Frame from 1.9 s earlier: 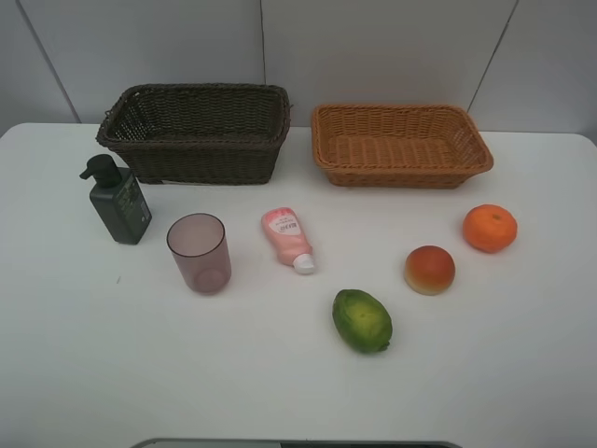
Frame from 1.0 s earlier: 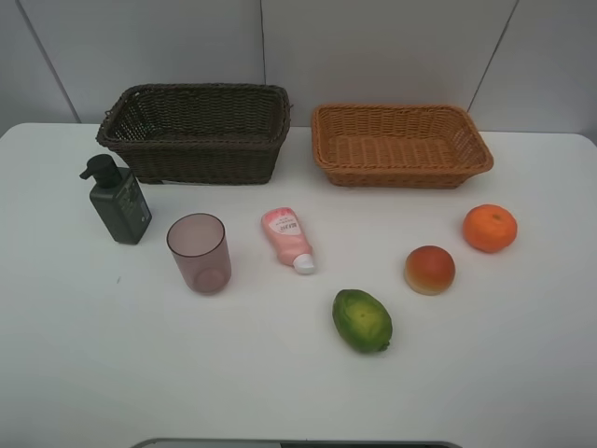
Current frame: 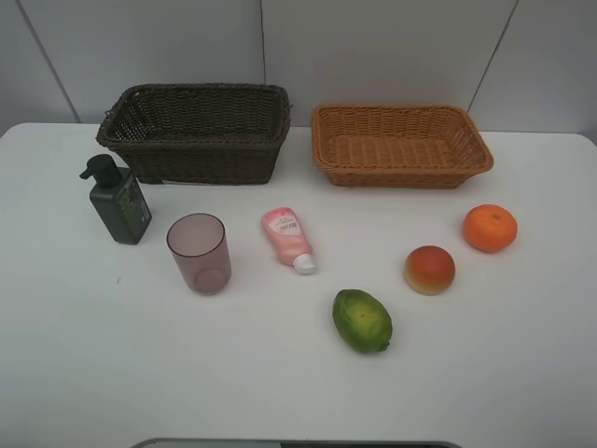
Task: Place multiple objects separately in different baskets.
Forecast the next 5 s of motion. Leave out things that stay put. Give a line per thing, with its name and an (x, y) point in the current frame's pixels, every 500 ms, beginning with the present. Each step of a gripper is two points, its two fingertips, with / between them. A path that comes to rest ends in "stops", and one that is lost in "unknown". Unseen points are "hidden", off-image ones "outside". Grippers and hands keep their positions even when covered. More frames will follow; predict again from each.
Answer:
right gripper: outside outside (527, 202)/(595, 211) (490, 199)/(559, 209) (464, 203)/(532, 217) (457, 208)/(524, 224) (455, 214)/(519, 229) (456, 223)/(516, 237) (457, 232)/(513, 244) (457, 238)/(510, 249) (458, 238)/(510, 249)

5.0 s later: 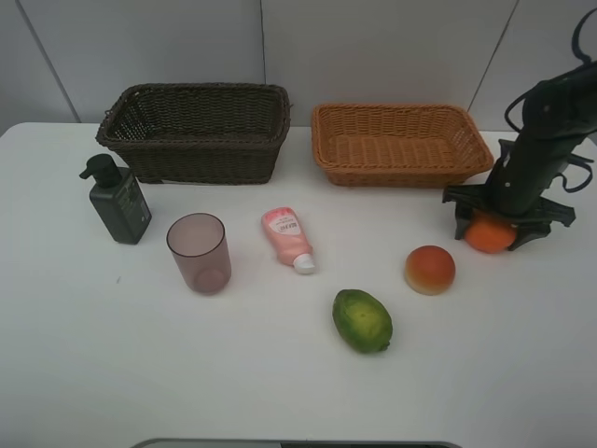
orange tangerine: (491, 229) (502, 196) (470, 167) (437, 138) (413, 127) (403, 132) (397, 134) stops
right gripper: (458, 238)/(510, 249) (467, 210)/(526, 213) (438, 180)/(492, 182) (408, 151)/(458, 151) (387, 139)/(433, 137) (381, 140)/(431, 138) (379, 131)/(435, 129) (386, 145)/(449, 144) (395, 207)/(463, 208) (399, 248)/(469, 251) (396, 264)/(464, 267)

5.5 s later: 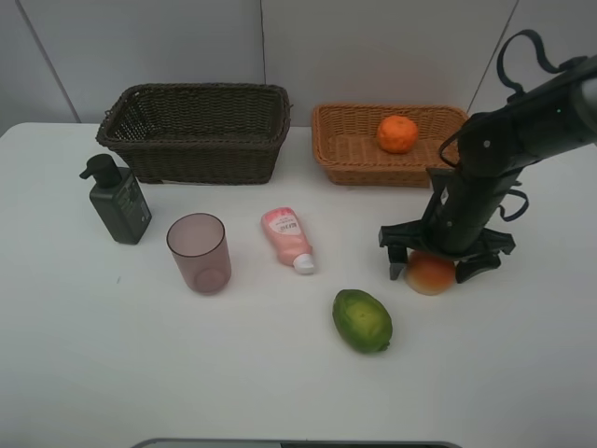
red-yellow peach: (429, 270) (430, 271) (431, 265) (435, 231) (422, 161) (394, 120) (370, 126) (365, 134) (362, 141) (360, 147) (360, 147)
right gripper: (394, 278)/(460, 282) (404, 279)/(456, 278) (404, 274)/(457, 273) (407, 242)/(460, 238) (395, 171)/(448, 165) (369, 128)/(417, 124) (348, 131)/(391, 129) (345, 133)/(391, 133) (346, 134)/(396, 134) (346, 137)/(401, 137) (343, 178)/(401, 168)

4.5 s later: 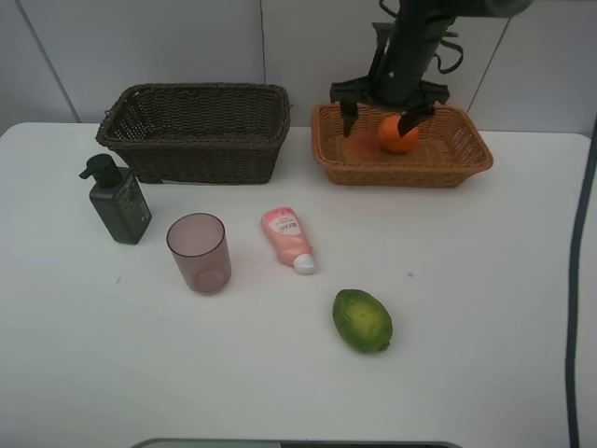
right gripper: (346, 135)/(401, 135) (343, 177)/(401, 167) (360, 245)/(421, 221) (371, 306)/(438, 263) (347, 321)/(418, 278) (337, 329)/(409, 287) (331, 330)/(404, 288) (331, 339)/(403, 297) (332, 339)/(401, 300) (340, 336)/(393, 310) (340, 336)/(393, 310)

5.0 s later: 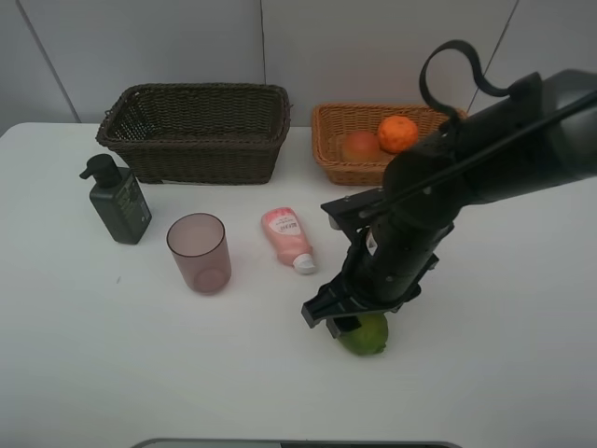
green oval fruit: (360, 325) (363, 318) (387, 244) (411, 170) (428, 115) (425, 119) (418, 139) (419, 144) stops
right gripper: (340, 336)/(393, 310) (340, 328)/(395, 303) (365, 253)/(416, 233) (389, 177)/(437, 163) (407, 120)/(452, 111) (406, 123)/(448, 117) (399, 131)/(443, 127) (415, 128)/(474, 128) (458, 129)/(537, 133) outside outside

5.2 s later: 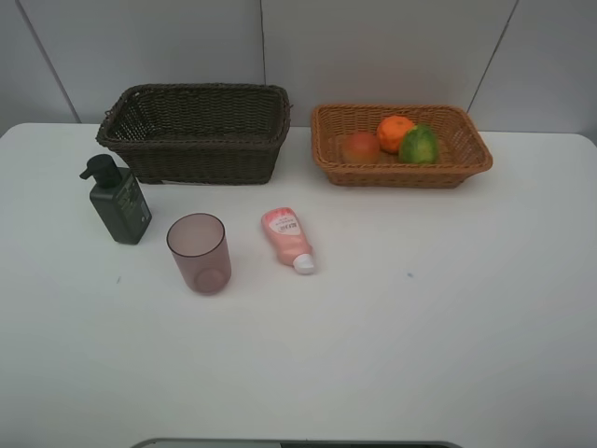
left gripper: outside outside outside outside outside outside outside outside outside (71, 174)/(0, 174) (58, 161)/(0, 163)

